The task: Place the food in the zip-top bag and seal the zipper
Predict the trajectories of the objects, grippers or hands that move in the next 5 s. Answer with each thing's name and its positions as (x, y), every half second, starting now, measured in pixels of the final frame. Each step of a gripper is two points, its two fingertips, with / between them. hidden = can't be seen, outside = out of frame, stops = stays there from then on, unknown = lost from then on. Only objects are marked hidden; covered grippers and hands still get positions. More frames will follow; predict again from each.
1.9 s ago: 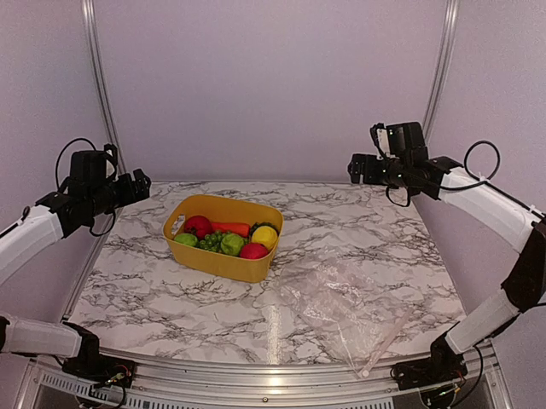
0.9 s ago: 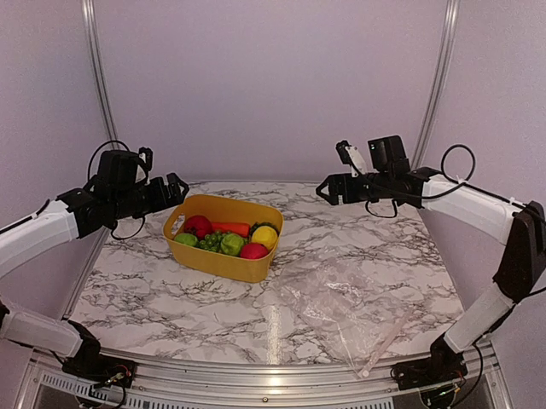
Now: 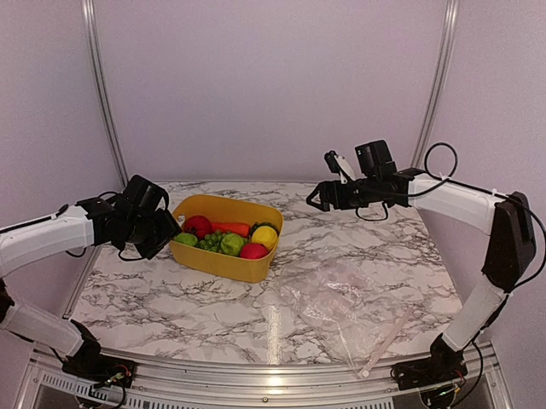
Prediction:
yellow plastic basket: (224, 237) (224, 237) (232, 234) (245, 231) (245, 242) (224, 251) (226, 250) (226, 250) (226, 250) (226, 250) (216, 258)
red tomato: (198, 228) (198, 228) (206, 222) (223, 217) (231, 222) (220, 230) (225, 228) (225, 228) (225, 228) (225, 228) (228, 235)
green pear: (233, 245) (233, 245) (238, 242) (249, 239) (247, 251) (225, 262) (227, 259) (227, 259) (227, 260) (226, 260) (219, 269)
robot's left gripper: (162, 245)/(180, 230) (169, 253)/(194, 232) (179, 238)/(197, 228) (192, 230)/(203, 227) (196, 228)/(204, 228) (169, 232)/(175, 232) (178, 230)/(182, 230) (180, 229)/(180, 229) (173, 232)/(187, 231) (178, 250)/(186, 248) (176, 250)/(178, 249)
robot's right gripper: (308, 201)/(328, 200) (310, 211)/(331, 210) (311, 213)/(332, 211) (310, 208)/(330, 207) (308, 210)/(327, 211) (307, 220)/(325, 221) (311, 155)/(328, 163) (332, 212)/(350, 216) (341, 239)/(360, 242) (340, 240)/(359, 243) (342, 250)/(360, 252)

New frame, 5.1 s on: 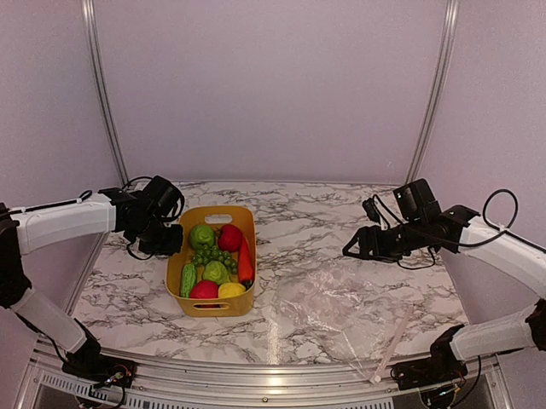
clear zip-top bag: (340, 312) (340, 312) (340, 312) (340, 312) (339, 312) (336, 303) (335, 279) (348, 216) (321, 238) (303, 241) (303, 240)
robot's left gripper: (174, 249)/(174, 249) (169, 199)/(202, 198) (174, 170)/(208, 165) (172, 172)/(200, 166) (170, 165)/(198, 159) (170, 165)/(197, 159) (170, 164)/(196, 157) (205, 152)/(228, 147) (222, 169)/(245, 163) (203, 168)/(227, 161) (199, 175)/(222, 169)
robot's right gripper: (344, 252)/(363, 254) (369, 275)/(390, 284) (383, 314)/(401, 331) (384, 323)/(400, 343) (386, 328)/(401, 343) (386, 320)/(395, 331) (388, 305)/(388, 305) (377, 182)/(377, 182) (307, 234)/(309, 233) (300, 251)/(310, 244) (303, 265)/(312, 257)

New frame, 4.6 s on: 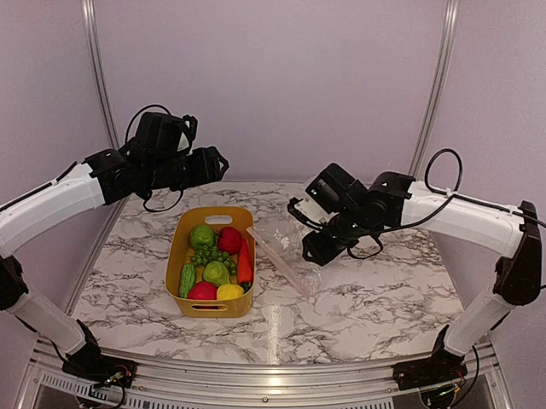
clear zip-top bag: (303, 241) (303, 240) (304, 239) (310, 233) (320, 222) (320, 211) (316, 210) stops
robot's left gripper: (203, 171)/(227, 165) (196, 173)/(219, 165) (184, 177)/(208, 170) (179, 176)/(203, 169) (192, 188)/(212, 180) (253, 203)/(275, 198) (264, 198)/(282, 193) (255, 194)/(273, 190) (275, 184)/(293, 182) (265, 180)/(273, 178) (276, 178)/(276, 178)
robot's right gripper: (305, 256)/(316, 249) (302, 268)/(311, 259) (289, 269)/(299, 257) (297, 262)/(301, 257) (311, 224)/(311, 224) (296, 209)/(296, 209) (290, 212)/(290, 212) (289, 207)/(289, 207) (288, 211)/(288, 211) (303, 206)/(303, 206) (291, 187)/(300, 185)

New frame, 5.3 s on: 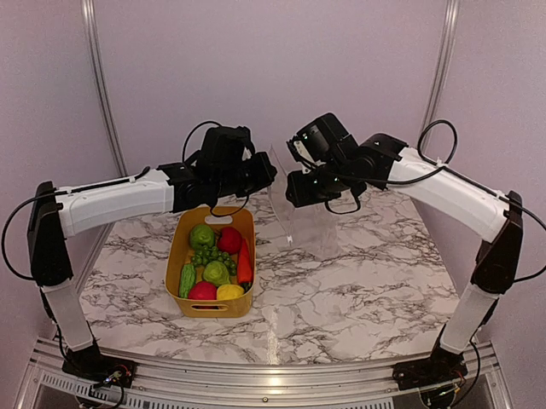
clear zip-top bag: (305, 209) (307, 199) (318, 195) (331, 198) (379, 189) (355, 219) (350, 218) (348, 222) stops
robot's left gripper: (275, 172)/(275, 172) (279, 172)/(279, 172) (274, 180)/(278, 178) (275, 181)/(301, 172) (235, 182)/(264, 172) (208, 206)/(234, 202) (215, 218)/(240, 220) (212, 232)/(236, 234) (220, 236)/(237, 238) (219, 223)/(234, 224) (216, 232)/(243, 236)
robot's right gripper: (289, 195)/(304, 193) (308, 184)/(308, 184) (322, 160)/(323, 160) (344, 174)/(344, 174) (368, 167)/(369, 167) (332, 212)/(332, 212) (325, 211)/(325, 210) (325, 217)/(325, 217) stops

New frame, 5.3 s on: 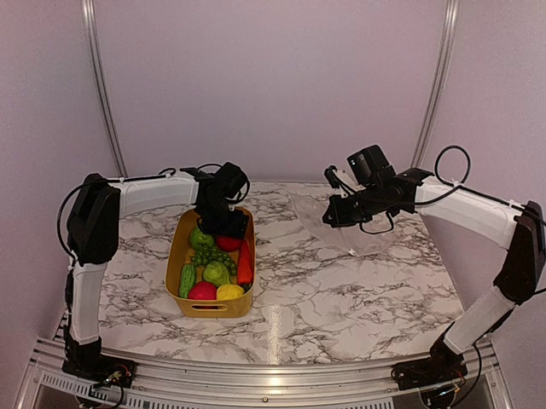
clear zip-top bag: (347, 224) (347, 224) (346, 224) (343, 222) (340, 223) (334, 221) (357, 210) (361, 200) (343, 213) (338, 217) (337, 219)
red tomato: (229, 238) (228, 228) (260, 202) (292, 189) (298, 192) (329, 225) (363, 249) (370, 230) (366, 226) stops
robot's left gripper: (217, 232)/(242, 236) (217, 232)/(238, 235) (241, 187)/(260, 184) (287, 191)/(303, 186) (285, 190)/(302, 184) (285, 179)/(314, 170) (250, 167)/(280, 162) (212, 191)/(247, 192) (193, 208)/(221, 213) (198, 240)/(223, 241) (201, 267)/(226, 270)
robot's right gripper: (324, 219)/(324, 219) (324, 219)/(324, 219) (321, 218)/(321, 218) (314, 214)/(314, 214) (315, 192)/(315, 192) (316, 189)/(316, 189) (358, 175)/(358, 175) (376, 170)/(376, 170) (319, 207)/(319, 207) (314, 212)/(314, 212) (315, 217)/(315, 217)

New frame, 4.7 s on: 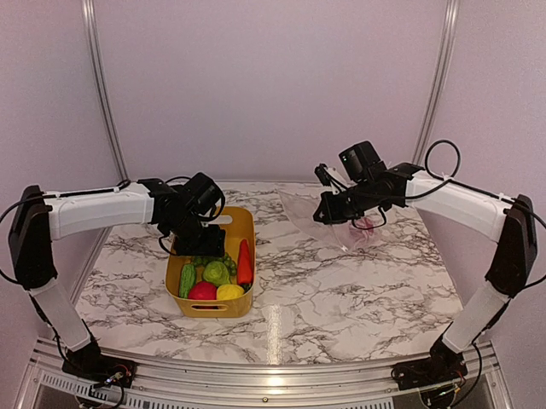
clear zip-top bag: (337, 218) (337, 220) (338, 221) (338, 221) (337, 220) (336, 220) (335, 221) (331, 222) (329, 222) (329, 221) (328, 210)
red tomato: (362, 228) (362, 226) (363, 225) (363, 226) (360, 228) (358, 232) (358, 238) (356, 239) (355, 240) (354, 240) (349, 240)
green pear: (216, 273) (216, 274) (222, 262) (244, 214) (275, 191) (295, 189) (297, 194) (299, 216) (299, 216) (299, 216) (316, 205)
robot's left gripper: (198, 253)/(223, 254) (201, 271)/(224, 274) (204, 269)/(222, 273) (221, 215)/(239, 214) (262, 190)/(278, 188) (274, 191)/(292, 195) (281, 193)/(299, 199) (274, 180)/(309, 191) (253, 187)/(276, 185) (273, 211)/(283, 208) (297, 160)/(297, 160)
robot's right gripper: (315, 218)/(315, 218) (315, 218)/(315, 218) (316, 221)/(316, 221) (317, 222)/(317, 222) (315, 212)/(315, 212) (314, 209)/(314, 209) (312, 206)/(312, 206) (312, 204)/(312, 204) (311, 204)/(311, 204) (310, 201)/(311, 201) (341, 158)/(341, 158)

